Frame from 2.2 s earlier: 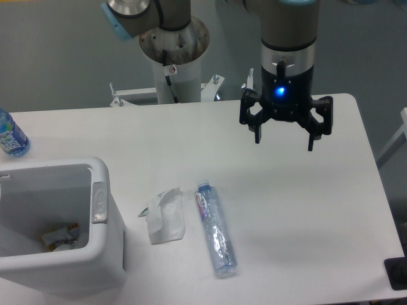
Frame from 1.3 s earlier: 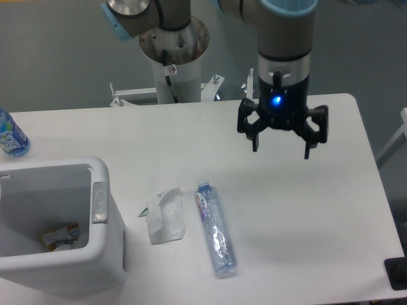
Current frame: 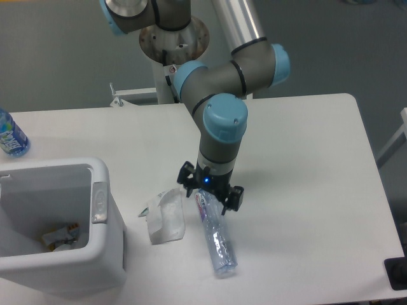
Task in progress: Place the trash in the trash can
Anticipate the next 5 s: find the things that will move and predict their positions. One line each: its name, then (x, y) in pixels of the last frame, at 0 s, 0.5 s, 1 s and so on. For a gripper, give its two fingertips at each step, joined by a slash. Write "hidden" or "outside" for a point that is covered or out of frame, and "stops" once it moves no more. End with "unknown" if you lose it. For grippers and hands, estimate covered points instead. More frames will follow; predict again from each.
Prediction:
white plastic wrapper: (165, 217) (165, 217) (166, 219) (168, 221) (172, 225) (183, 234) (193, 238) (163, 224) (99, 207) (59, 208) (48, 221)
gripper: (224, 211)/(192, 195) (201, 232)/(168, 218) (186, 234)/(155, 221) (170, 227)/(170, 227) (170, 228)/(170, 228) (171, 226)/(171, 226) (190, 227)/(190, 227) (175, 205)/(175, 205) (94, 180)/(94, 180) (34, 194)/(34, 194) (42, 209)/(16, 194)

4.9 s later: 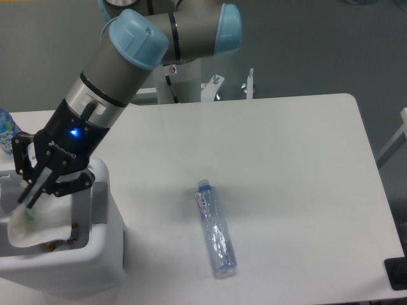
white plastic wrapper: (42, 217) (71, 238) stops
gripper: (36, 207)/(21, 199) (102, 205)/(49, 177) (220, 199)/(164, 189) (276, 225)/(229, 233) (263, 251)/(222, 256) (249, 257)/(212, 261) (243, 258)/(208, 262) (242, 258)/(207, 262) (242, 256)/(214, 260) (241, 255)/(214, 259) (239, 256)/(216, 259)

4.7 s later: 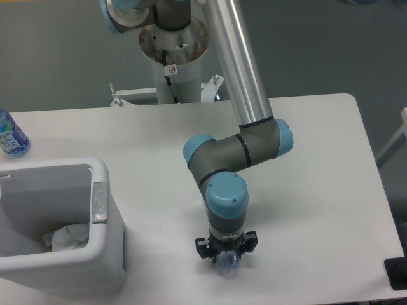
clear empty plastic bottle: (220, 228) (220, 229) (224, 230) (238, 236) (242, 235) (196, 228) (135, 231) (73, 235) (45, 229) (72, 215) (76, 219)
gripper: (239, 256)/(216, 259) (239, 256)/(216, 259) (240, 256)/(218, 259) (258, 266)/(232, 269) (293, 268)/(260, 273) (223, 258)/(185, 259) (117, 264)/(73, 260) (53, 271)/(8, 264) (48, 275)/(7, 266) (54, 266)/outside (150, 239)/(82, 231)

